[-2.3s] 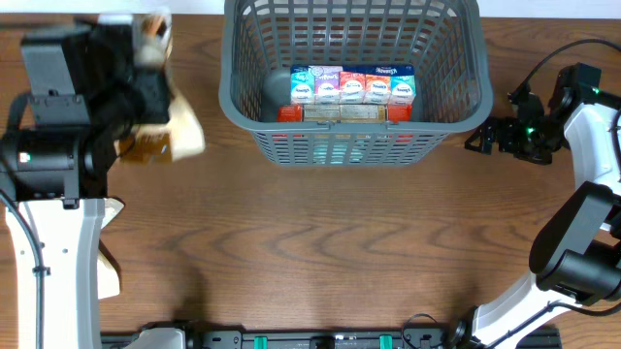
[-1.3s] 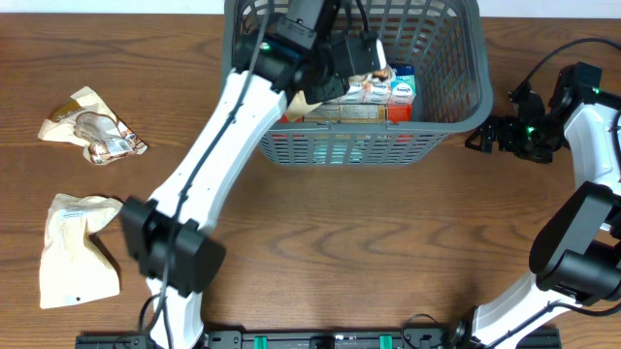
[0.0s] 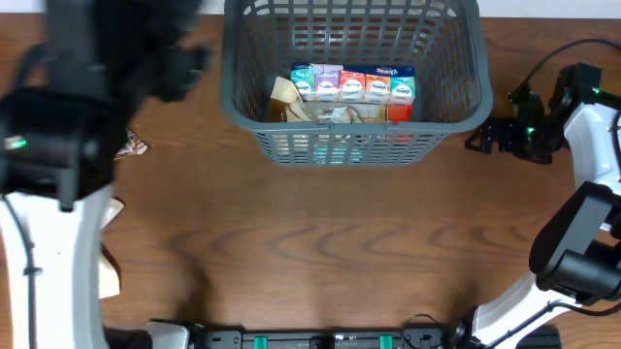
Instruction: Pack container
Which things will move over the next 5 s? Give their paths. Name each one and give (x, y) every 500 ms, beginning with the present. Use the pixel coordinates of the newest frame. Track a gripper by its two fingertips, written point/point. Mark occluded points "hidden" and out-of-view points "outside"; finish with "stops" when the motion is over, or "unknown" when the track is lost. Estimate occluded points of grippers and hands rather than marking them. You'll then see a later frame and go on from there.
printed snack pouch with barcode label: (93, 127) (93, 127) (93, 127) (93, 127) (95, 126) (99, 123) (104, 110) (141, 54) (273, 41) (330, 67) (325, 92)
left gripper: (192, 8)/(206, 60) (39, 34)/(68, 74) (66, 95)/(95, 87) (76, 110)/(105, 99) (85, 121)/(110, 110) (91, 124)/(107, 115) (90, 109)/(107, 99) (138, 38)/(146, 56) (256, 38)/(246, 63) (313, 66)/(300, 89) (318, 72)/(305, 100)

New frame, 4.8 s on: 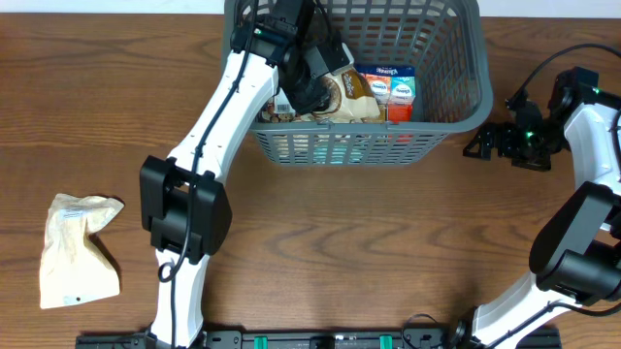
left gripper: (318, 85)/(309, 107) (262, 45)/(258, 91) (126, 52)/(146, 111) (62, 130)/(90, 172) (91, 183)/(120, 213) (106, 206)/(140, 239) (124, 225)/(161, 269) (105, 217)/(138, 251) (92, 214)/(113, 241) (88, 218)/(102, 245) (86, 221)/(97, 246)
right gripper: (464, 152)/(476, 129) (464, 152)/(476, 129) (465, 149)/(477, 127) (467, 143)/(478, 122) (469, 138)/(481, 117) (470, 136)/(482, 116) (471, 135)/(482, 114) (471, 134)/(482, 114) (470, 135)/(482, 115) (469, 138)/(481, 117) (468, 141)/(479, 121)

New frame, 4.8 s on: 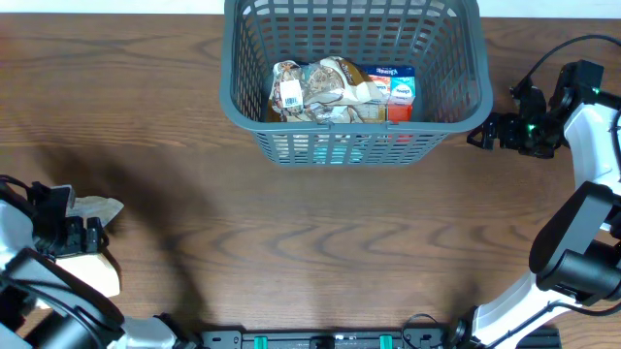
plain cream pouch: (78, 251) (77, 249) (98, 200) (134, 120) (172, 41) (247, 46) (318, 64) (390, 82) (371, 96) stops
left gripper: (87, 219)/(101, 246) (83, 223)/(91, 246) (101, 179)/(105, 204) (133, 102)/(135, 134) (170, 28)/(169, 65) (247, 34)/(240, 70) (316, 53)/(306, 84) (384, 72)/(373, 99) (365, 54)/(350, 96) (215, 2)/(219, 45) (149, 32)/(178, 87)
right gripper: (469, 140)/(480, 119) (467, 143)/(478, 123) (467, 144)/(478, 124) (467, 144)/(478, 123) (468, 143)/(478, 123) (467, 145)/(478, 124) (466, 146)/(478, 125) (466, 147)/(477, 126) (467, 146)/(477, 125) (496, 99)/(506, 80) (534, 92)/(534, 66)

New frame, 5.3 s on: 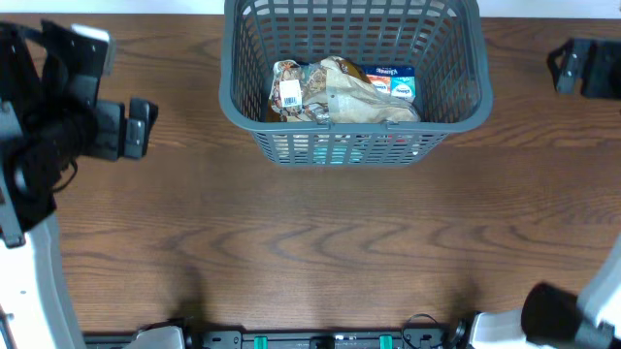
left gripper: (109, 50)/(153, 112) (144, 123)/(184, 172) (170, 162)/(209, 202) stops
right gripper: (557, 87)/(550, 58) (526, 174)/(521, 134) (481, 237)/(479, 195) (472, 247)/(468, 207) (463, 254)/(457, 211) (432, 219)/(490, 192) (418, 199)/(490, 179) (424, 194)/(493, 183) (433, 191)/(500, 191) stops

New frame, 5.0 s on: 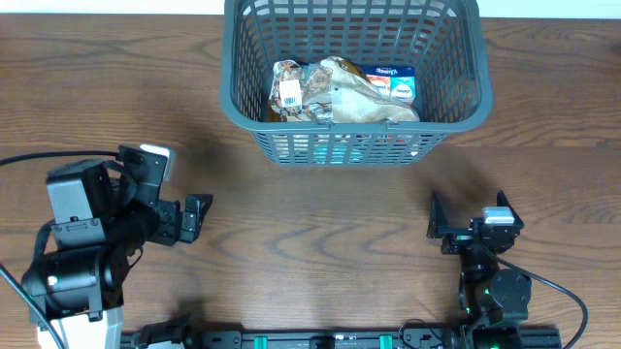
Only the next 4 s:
left gripper: (171, 161)/(211, 199) (148, 166)/(217, 193) (135, 179)/(208, 187) (138, 193)/(205, 188) (160, 194)/(222, 193) stops

